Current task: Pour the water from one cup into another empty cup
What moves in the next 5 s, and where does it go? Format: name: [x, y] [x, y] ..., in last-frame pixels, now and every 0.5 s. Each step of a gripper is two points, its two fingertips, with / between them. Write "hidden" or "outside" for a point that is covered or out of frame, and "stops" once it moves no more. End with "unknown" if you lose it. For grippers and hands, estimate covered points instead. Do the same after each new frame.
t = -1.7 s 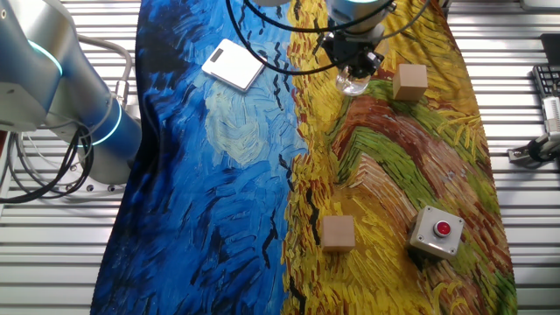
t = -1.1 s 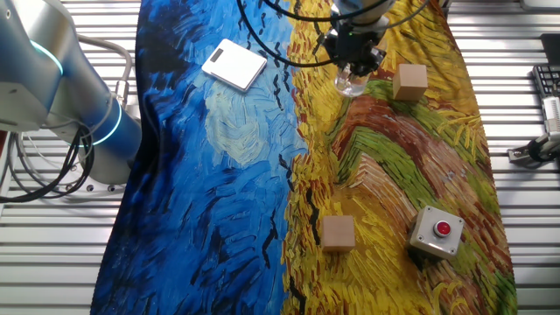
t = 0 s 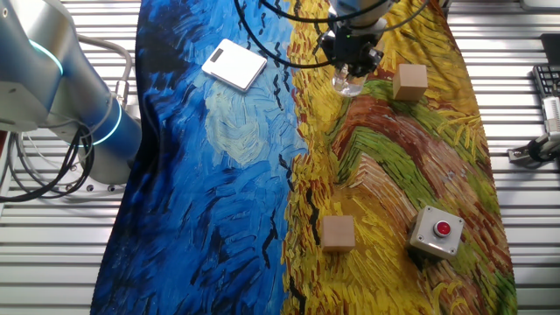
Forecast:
clear plastic cup: [351, 75] [344, 74] [337, 73] [334, 64] [336, 56] [337, 50] [338, 48] stops
gripper: [341, 74]/[348, 77] [334, 75]/[341, 78] [326, 73]/[333, 76] [326, 61]/[332, 64] [326, 52]/[332, 55] [327, 46]/[333, 49] [328, 43]/[334, 46] [329, 41]/[335, 44] stops

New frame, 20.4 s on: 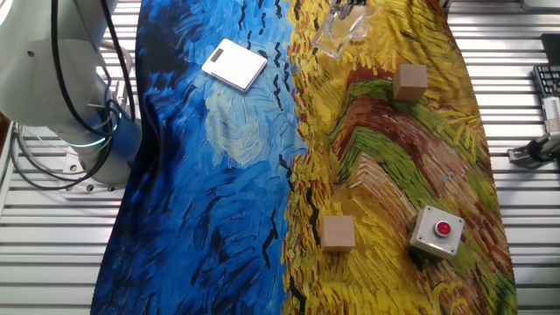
clear plastic cup: [339, 34] [340, 33] [340, 31] [339, 28] [334, 31] [333, 45] [333, 59] [333, 65] stops
gripper: [333, 17]/[339, 20] [333, 16]/[339, 19] [334, 15]/[340, 18] [330, 14]/[335, 17] [324, 19]/[329, 22] [323, 36]/[328, 39] [321, 54]/[326, 57] [321, 63]/[327, 66] [321, 66]/[327, 69] [322, 69]/[327, 72] [321, 71]/[327, 74]

